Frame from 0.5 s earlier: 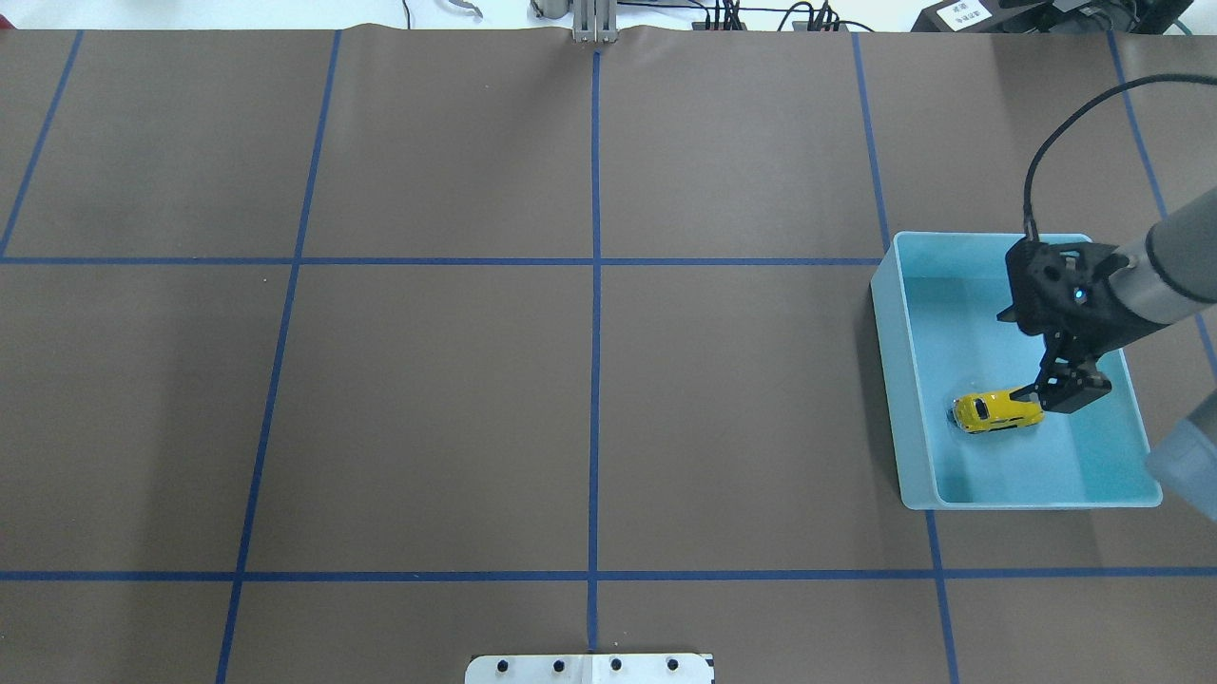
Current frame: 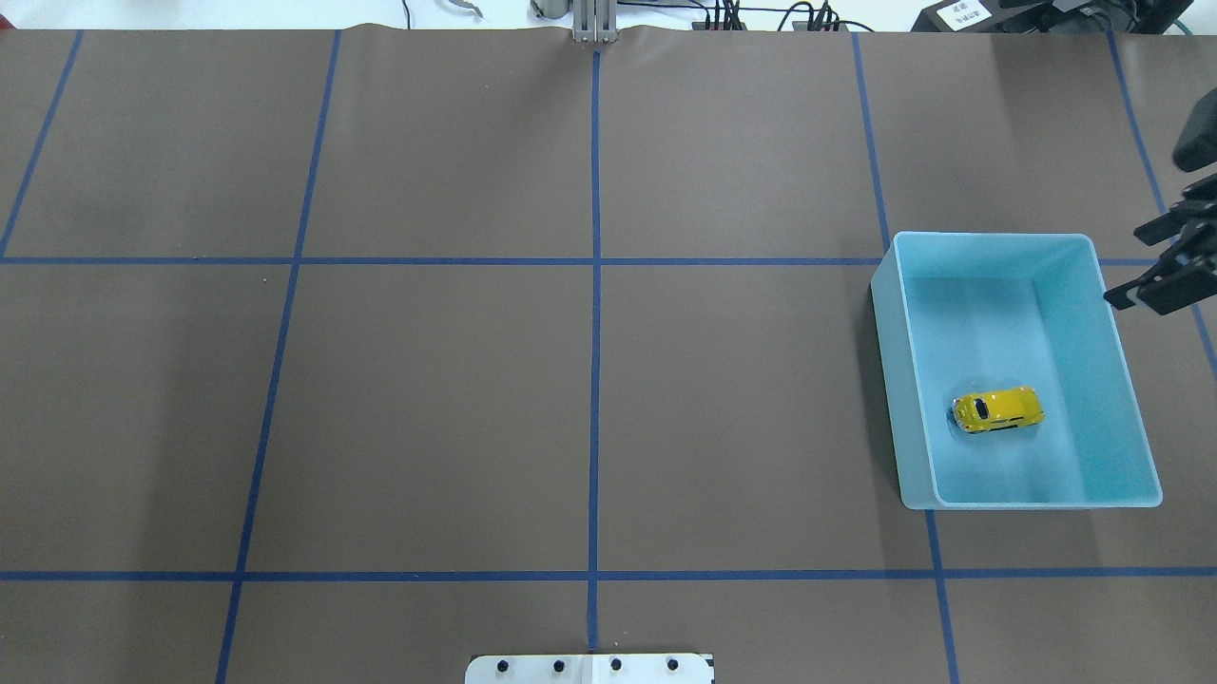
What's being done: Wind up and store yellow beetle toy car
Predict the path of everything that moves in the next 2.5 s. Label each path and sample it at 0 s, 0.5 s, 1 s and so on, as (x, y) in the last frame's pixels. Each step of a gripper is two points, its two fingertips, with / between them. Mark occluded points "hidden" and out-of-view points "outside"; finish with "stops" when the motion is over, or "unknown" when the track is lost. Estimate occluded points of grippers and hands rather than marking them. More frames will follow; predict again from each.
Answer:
robot's right gripper: (1111, 300)/(1139, 242) outside outside outside stops

